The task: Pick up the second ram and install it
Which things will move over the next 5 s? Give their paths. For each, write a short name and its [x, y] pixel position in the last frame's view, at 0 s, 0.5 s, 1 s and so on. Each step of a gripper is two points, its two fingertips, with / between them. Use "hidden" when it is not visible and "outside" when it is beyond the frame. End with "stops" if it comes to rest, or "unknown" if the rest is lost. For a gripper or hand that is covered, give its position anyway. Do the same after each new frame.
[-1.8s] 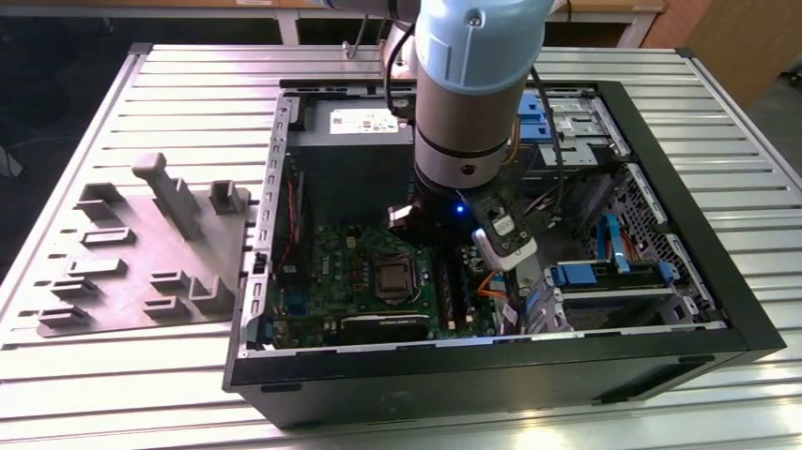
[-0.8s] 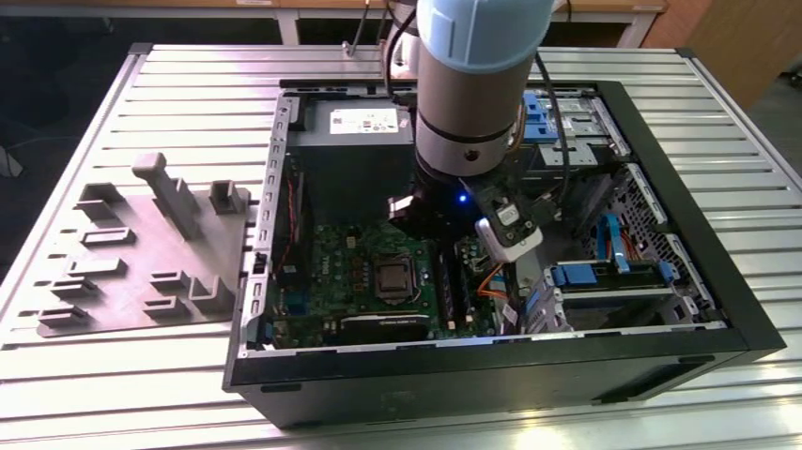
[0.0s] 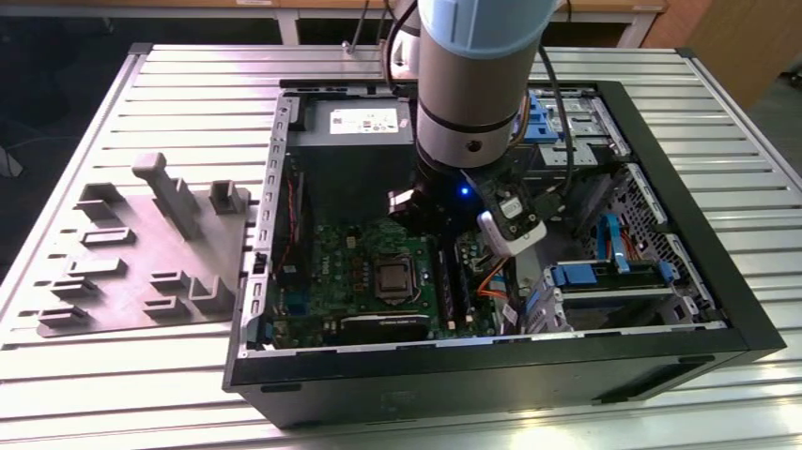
gripper: [452, 246]/[443, 247] [450, 246]/[444, 246] [448, 246]/[447, 246] [448, 243]/[448, 243] [448, 242]/[448, 242] [448, 240]/[447, 240] [446, 233]/[446, 233] [445, 226]/[445, 226] [445, 223]/[444, 223] stops

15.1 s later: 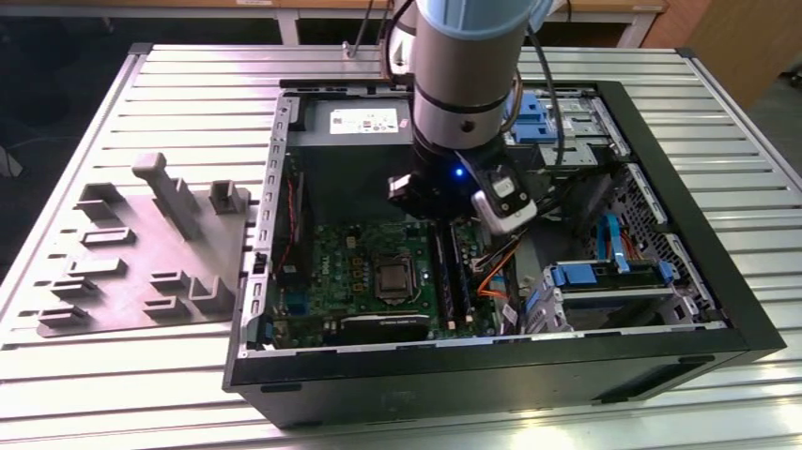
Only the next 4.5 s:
gripper: [444, 232]/[443, 232] [446, 244]/[446, 244] [448, 258]/[448, 258] [450, 266]/[449, 266] [450, 271]/[450, 271] [450, 271]/[450, 271] [451, 273]/[451, 273] [452, 280]/[452, 280] [453, 287]/[453, 287] [452, 291]/[452, 291]

